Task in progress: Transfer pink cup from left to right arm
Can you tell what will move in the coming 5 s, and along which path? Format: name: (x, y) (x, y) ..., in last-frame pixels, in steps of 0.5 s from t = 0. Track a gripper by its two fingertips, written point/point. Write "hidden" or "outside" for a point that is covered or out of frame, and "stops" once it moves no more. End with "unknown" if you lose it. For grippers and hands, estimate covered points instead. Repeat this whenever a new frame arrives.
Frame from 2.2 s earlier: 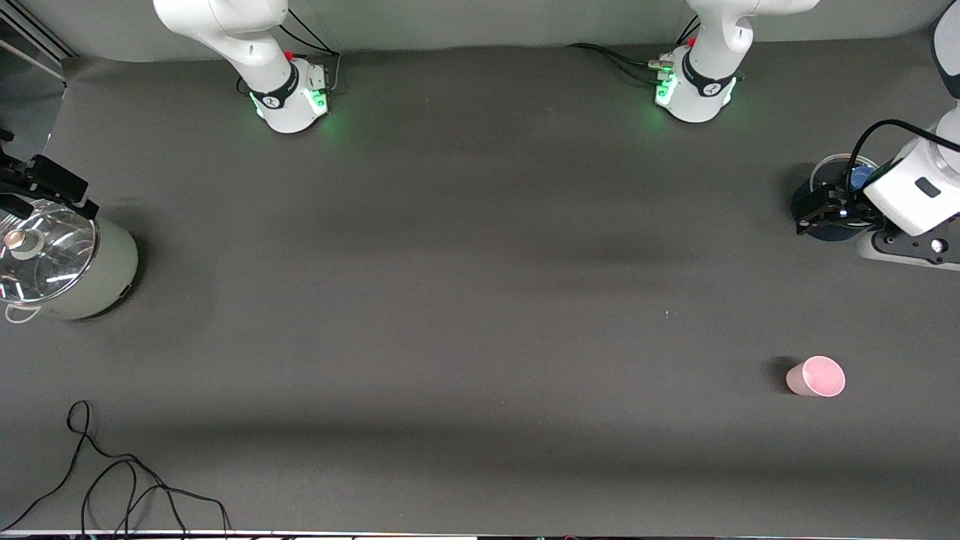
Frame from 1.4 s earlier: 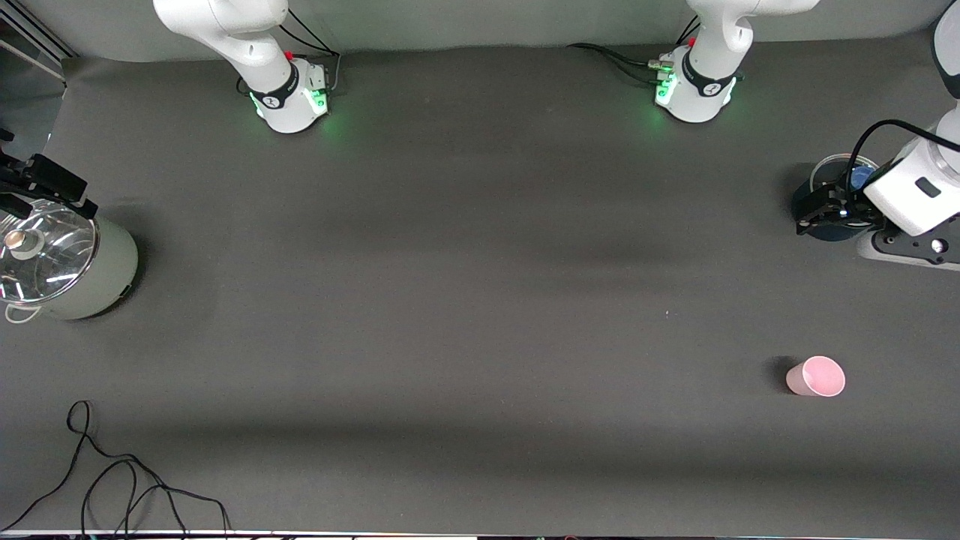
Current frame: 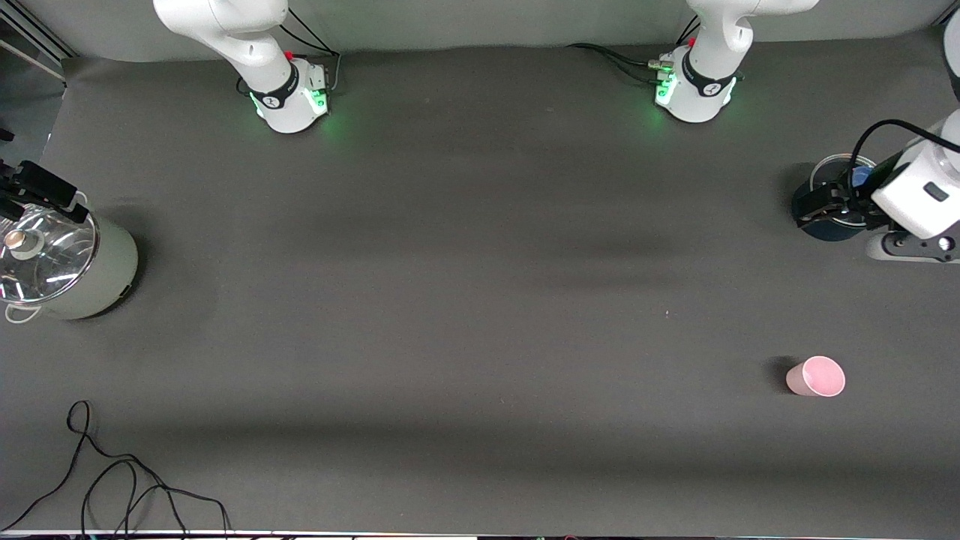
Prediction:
robot's left gripper: (801, 221)/(864, 224) (839, 236)/(899, 240) (905, 261)/(957, 286) (913, 299)/(949, 338) (889, 327)/(920, 368) (855, 343)/(884, 383) (834, 348)/(861, 386) (822, 353)/(849, 391) (809, 355)/(835, 394) (802, 359)/(827, 397) (785, 366)/(810, 404)

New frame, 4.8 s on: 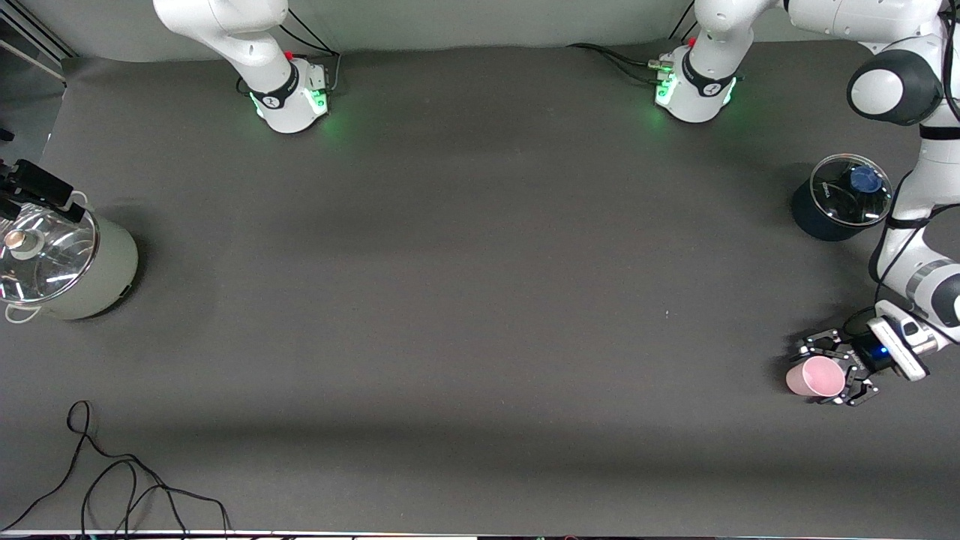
pink cup: (816, 376) (816, 376) (817, 378) (821, 383) (830, 392) (761, 366) (667, 328) (574, 290) (546, 260) (518, 230) (502, 213)
robot's left gripper: (792, 363)/(818, 402) (787, 365)/(813, 404) (791, 368)/(814, 402) (799, 375)/(817, 402) (810, 381)/(828, 410) (767, 382)/(788, 413) (657, 350)/(680, 381) (548, 283)/(574, 312) (492, 228)/(518, 256) (482, 212)/(510, 238) (483, 213)/(511, 239)
robot's right gripper: (20, 215)/(79, 217) (20, 215)/(78, 217) (20, 215)/(78, 217) (20, 215)/(79, 217) (21, 215)/(80, 217) (21, 215)/(80, 217) (21, 215)/(79, 217) (21, 215)/(79, 217) (27, 215)/(85, 217) (75, 217)/(131, 215) (154, 189)/(194, 199)

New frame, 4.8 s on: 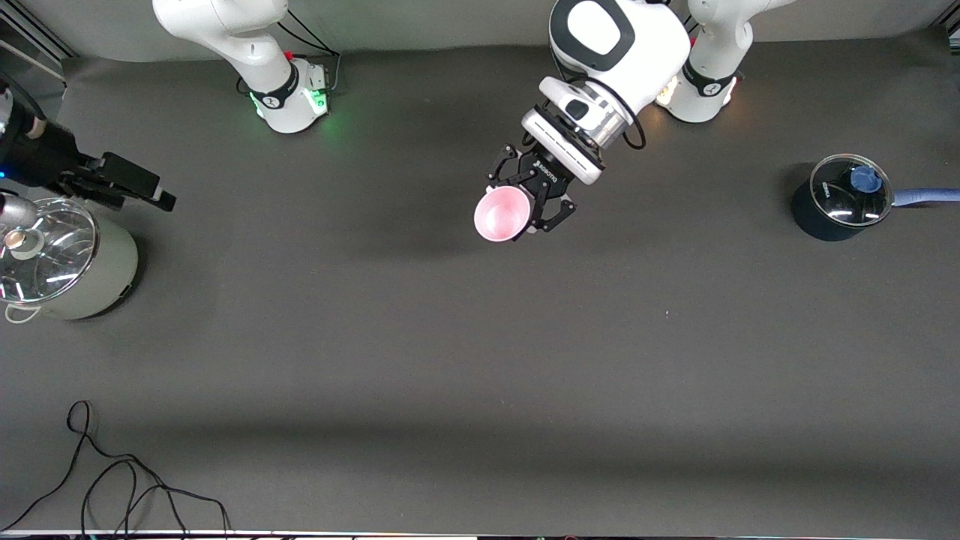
pink cup: (502, 213) (502, 213) (502, 213) (502, 213) (501, 213) (498, 213) (493, 214) (487, 214) (391, 193) (281, 177) (222, 222)
robot's left gripper: (483, 212)/(511, 239) (481, 211)/(509, 238) (482, 213)/(510, 240) (482, 214)/(511, 241) (482, 214)/(511, 240) (482, 213)/(510, 240) (480, 212)/(509, 239) (479, 207)/(517, 243) (483, 208)/(525, 246) (565, 280)/(615, 308) (660, 334)/(711, 362)
robot's right gripper: (125, 204)/(172, 205) (233, 192)/(268, 220) (351, 182)/(386, 220) (414, 147)/(459, 175) (447, 189)/(491, 217) (466, 200)/(491, 216) (479, 209)/(482, 211) (471, 209)/(474, 210) (424, 193)/(426, 194) (260, 176)/(263, 177) (160, 222)/(163, 222)

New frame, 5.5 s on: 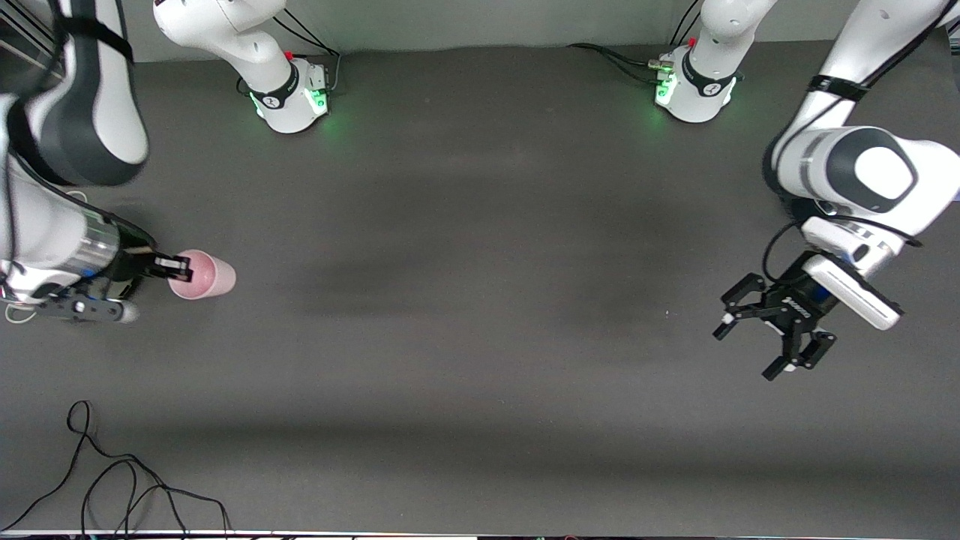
pink cup: (202, 274) (229, 291) (250, 304) stops
robot's left gripper: (720, 341)/(766, 378) (759, 314)/(796, 357) (789, 288)/(825, 329) (812, 257)/(858, 283) (818, 245)/(872, 253) (820, 235)/(880, 236) (824, 237)/(883, 234) (809, 244)/(869, 240) (810, 233)/(872, 232) (800, 229)/(863, 233) (804, 228)/(868, 232)
robot's right gripper: (188, 278)/(190, 278) (222, 298)/(224, 298) (235, 308)/(237, 308) (237, 312)/(245, 312) (217, 308)/(253, 308) (152, 280)/(196, 282) (57, 230)/(110, 232) (50, 228)/(104, 232) (53, 228)/(106, 231) (52, 220)/(109, 221) (53, 218)/(111, 218)

